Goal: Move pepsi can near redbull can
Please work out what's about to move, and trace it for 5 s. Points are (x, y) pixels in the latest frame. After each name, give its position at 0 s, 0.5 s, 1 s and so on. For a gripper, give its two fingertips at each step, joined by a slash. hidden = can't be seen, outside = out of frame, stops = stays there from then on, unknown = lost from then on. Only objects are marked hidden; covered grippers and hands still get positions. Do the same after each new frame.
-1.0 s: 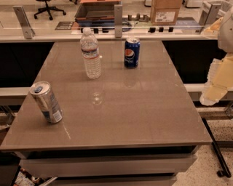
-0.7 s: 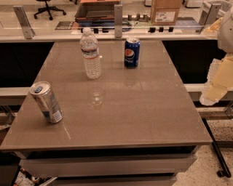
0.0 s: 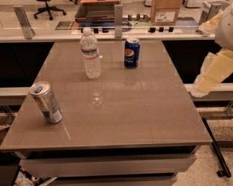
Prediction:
white robot gripper with yellow fingers: (196, 94)/(200, 28) (177, 78)/(193, 22) (158, 68)/(181, 22) (147, 66)/(170, 28) (141, 63)/(165, 32) (136, 56)/(159, 31) (134, 53)/(158, 31) (132, 53)/(155, 34) (124, 53)/(145, 35) (124, 50)/(137, 38) (124, 47)/(129, 40)

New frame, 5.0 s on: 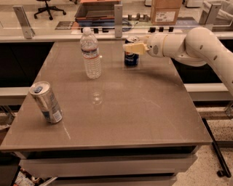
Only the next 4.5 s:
blue Pepsi can: (132, 52) (131, 52) (129, 51) (127, 53) (118, 60) (106, 70) (97, 81) (90, 91) (85, 98) (85, 98)
white robot gripper with yellow fingers: (124, 47)/(129, 40) (123, 47)/(128, 40) (122, 46)/(127, 39) (118, 48)/(124, 40) (109, 56)/(115, 46) (96, 68)/(103, 56) (85, 81)/(93, 66) (77, 92)/(86, 75) (71, 100)/(80, 82) (71, 99)/(80, 82)

